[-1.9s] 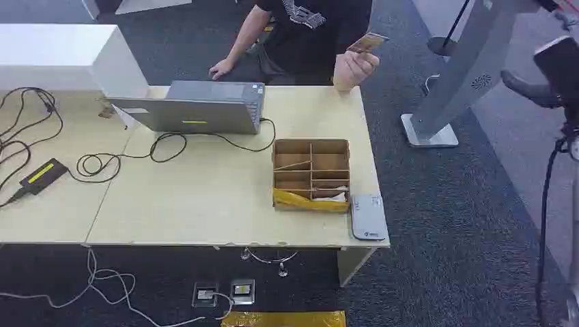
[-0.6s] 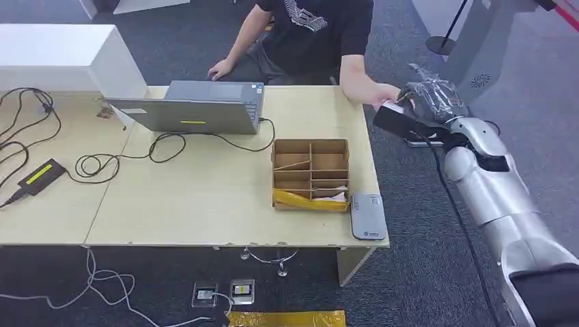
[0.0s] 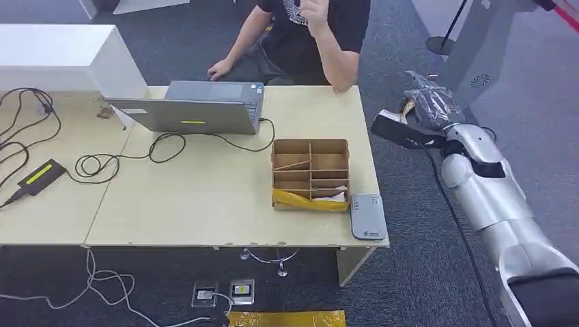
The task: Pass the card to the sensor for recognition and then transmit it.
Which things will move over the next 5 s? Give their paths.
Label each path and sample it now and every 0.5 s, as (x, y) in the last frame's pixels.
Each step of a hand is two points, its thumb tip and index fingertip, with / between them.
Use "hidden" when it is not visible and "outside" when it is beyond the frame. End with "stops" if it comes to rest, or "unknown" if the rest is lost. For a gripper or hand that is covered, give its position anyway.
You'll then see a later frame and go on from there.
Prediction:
orange patterned card: (407, 110) (419, 135) (418, 168) (401, 193) (384, 214) (375, 220) (371, 221) (375, 214) (378, 206) (379, 188) (372, 163)
robot hand: (406, 106)/(408, 95) (417, 134)/(421, 122) (416, 166)/(420, 155) (399, 191)/(404, 180) (380, 210)/(385, 199) (370, 216)/(375, 207) (366, 217)/(372, 208) (372, 210)/(379, 201) (378, 203)/(385, 193) (378, 184)/(385, 174) (369, 159)/(376, 149)

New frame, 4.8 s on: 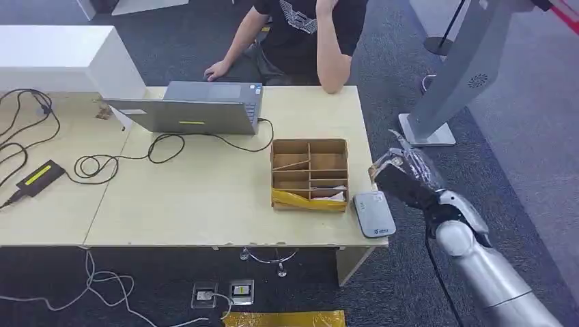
orange patterned card: (378, 173) (364, 148) (350, 122) (331, 103) (305, 93) (289, 104) stops
robot hand: (375, 169)/(383, 159) (360, 145)/(367, 134) (346, 120)/(351, 110) (337, 114)/(342, 93) (337, 136)/(341, 87) (356, 161)/(367, 100) (356, 174)/(366, 117) (356, 186)/(364, 133) (339, 207)/(344, 157) (323, 217)/(325, 167) (316, 217)/(318, 168)
human hand on the right: outside outside outside (314, 95)/(321, 103) (298, 86)/(297, 91) (287, 101)/(288, 109) stops

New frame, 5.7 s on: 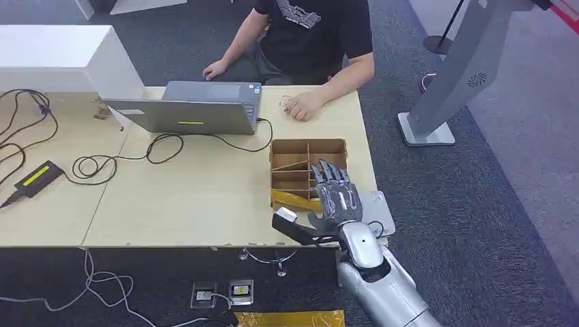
robot hand: (309, 213)/(312, 165) (309, 210)/(312, 163) (309, 207)/(312, 161) (314, 202)/(313, 165) (318, 195)/(314, 182) (314, 201)/(311, 173) (311, 207)/(308, 164) (315, 204)/(312, 164) (322, 199)/(318, 166) (327, 193)/(323, 169) (327, 190)/(323, 180)

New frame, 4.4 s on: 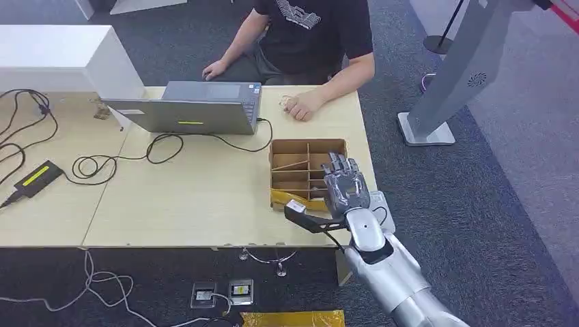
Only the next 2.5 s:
white paper slip: (327, 189) (325, 187) (323, 181) (323, 141) (323, 112) (327, 108)
robot hand: (327, 194)/(323, 167) (327, 190)/(323, 178) (326, 183)/(323, 173) (328, 139)/(325, 129) (332, 111)/(328, 101) (336, 111)/(333, 102)
human hand on the right: (288, 102)/(285, 110) (288, 102)/(285, 110) (288, 102)/(285, 110) (288, 100)/(286, 108) (291, 89)/(297, 100) (309, 94)/(316, 104)

